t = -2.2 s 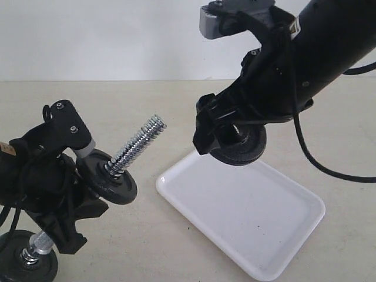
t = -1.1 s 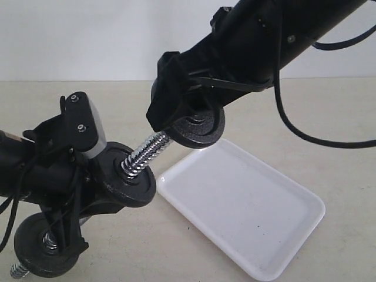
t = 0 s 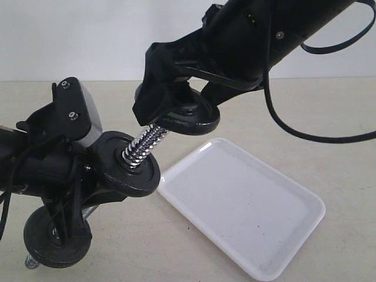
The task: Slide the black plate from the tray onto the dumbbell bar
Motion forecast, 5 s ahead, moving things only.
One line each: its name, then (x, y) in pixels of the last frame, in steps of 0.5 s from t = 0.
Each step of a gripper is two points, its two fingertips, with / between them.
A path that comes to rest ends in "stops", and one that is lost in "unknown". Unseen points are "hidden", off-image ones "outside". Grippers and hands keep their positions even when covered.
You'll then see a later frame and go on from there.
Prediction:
black weight plate: (178, 107) (167, 105) (157, 102) (151, 107) (136, 120) (120, 133) (119, 133) (118, 125) (122, 119) (124, 142) (123, 147)
dumbbell with threaded steel bar: (96, 193) (96, 187) (95, 179) (96, 179) (97, 179) (98, 179) (96, 178) (94, 170) (97, 163) (83, 185) (81, 189)
robot's left gripper: (123, 172)/(128, 188) (122, 162)/(128, 179) (121, 154)/(127, 170) (121, 153)/(127, 170) (121, 152)/(127, 168) (120, 153)/(126, 169) (117, 152)/(124, 168) (111, 145)/(119, 160) (115, 142)/(124, 155) (112, 156)/(121, 168) (108, 158)/(117, 169)
robot's right gripper: (144, 116)/(200, 104) (131, 108)/(190, 100) (122, 104)/(183, 100) (123, 104)/(182, 95) (122, 104)/(183, 93) (122, 97)/(189, 87) (142, 100)/(204, 80) (164, 133)/(220, 105) (202, 131)/(203, 131) (207, 139)/(207, 139) (205, 146)/(206, 146)

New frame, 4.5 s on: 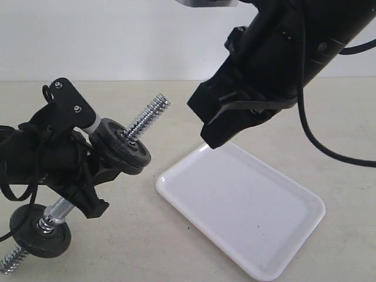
black weight plate: (124, 142) (123, 147) (121, 151) (120, 156) (119, 164) (118, 170) (116, 173) (110, 179) (89, 190) (100, 194) (87, 207)
dumbbell with threaded steel bar: (83, 185) (81, 189) (78, 193) (75, 197) (75, 206) (82, 215) (99, 222) (115, 226) (115, 234) (123, 243) (105, 261)
robot's left gripper: (112, 156)/(121, 168) (108, 158)/(117, 169) (108, 164)/(118, 174) (105, 170)/(115, 179) (104, 183)/(114, 191) (105, 189)/(117, 193) (112, 202)/(126, 200) (117, 211)/(130, 203) (105, 231)/(116, 219) (114, 237)/(125, 224) (110, 261)/(139, 230)
robot's right gripper: (207, 139)/(207, 139) (205, 146)/(206, 146) (204, 147)/(205, 147) (201, 148)/(201, 147) (198, 148)/(198, 148) (197, 148)/(198, 148) (196, 148)/(197, 148) (196, 148)/(196, 148) (192, 149)/(193, 149) (188, 149)/(188, 149) (187, 149)/(188, 149)

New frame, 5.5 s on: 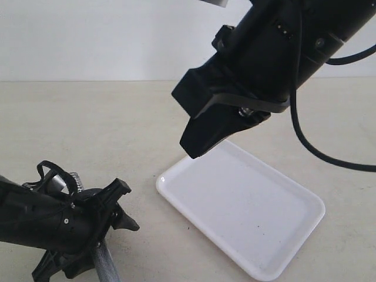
black weight plate: (87, 207) (94, 204) (102, 201) (108, 198) (127, 189) (139, 184) (144, 181) (142, 183) (138, 185) (128, 191) (117, 196)
dumbbell with threaded steel bar: (105, 261) (115, 259) (123, 255) (129, 250) (152, 235) (167, 227) (174, 223) (170, 226) (166, 230) (155, 238) (145, 246)
robot's left gripper: (110, 259)/(138, 228) (119, 252)/(147, 222) (122, 250)/(149, 222) (126, 252)/(153, 225) (117, 204)/(141, 182) (58, 121)/(82, 101) outside outside outside outside outside
robot's right gripper: (186, 149)/(187, 149) (186, 149)/(187, 149) (186, 149)/(187, 149) (186, 149)/(187, 149) (186, 149)/(187, 149) (186, 149)/(187, 149) (186, 149)/(187, 149) (175, 125)/(176, 125) (153, 97)/(154, 96) outside outside

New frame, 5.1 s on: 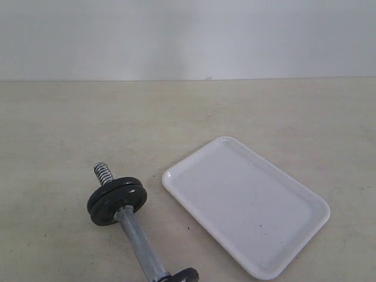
black weight plate: (115, 197) (99, 206) (78, 216) (54, 229) (24, 244) (1, 256) hidden hidden hidden hidden hidden
dumbbell with threaded steel bar: (143, 248) (125, 259) (100, 271) (69, 278) (31, 278) (0, 278) hidden hidden hidden hidden hidden

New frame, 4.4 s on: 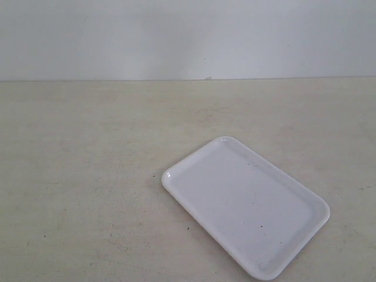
robot's right gripper: outside outside outside outside outside outside outside (331, 184)/(331, 183) (331, 215)/(331, 215) (345, 228)/(345, 228) (365, 233)/(365, 233)

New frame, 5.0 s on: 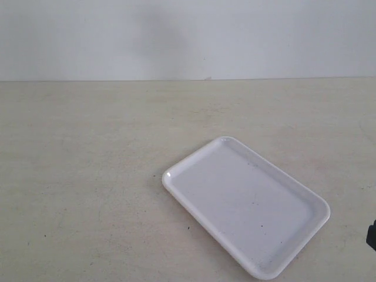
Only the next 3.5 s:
robot's right gripper: (365, 233)/(365, 233) outside outside stops

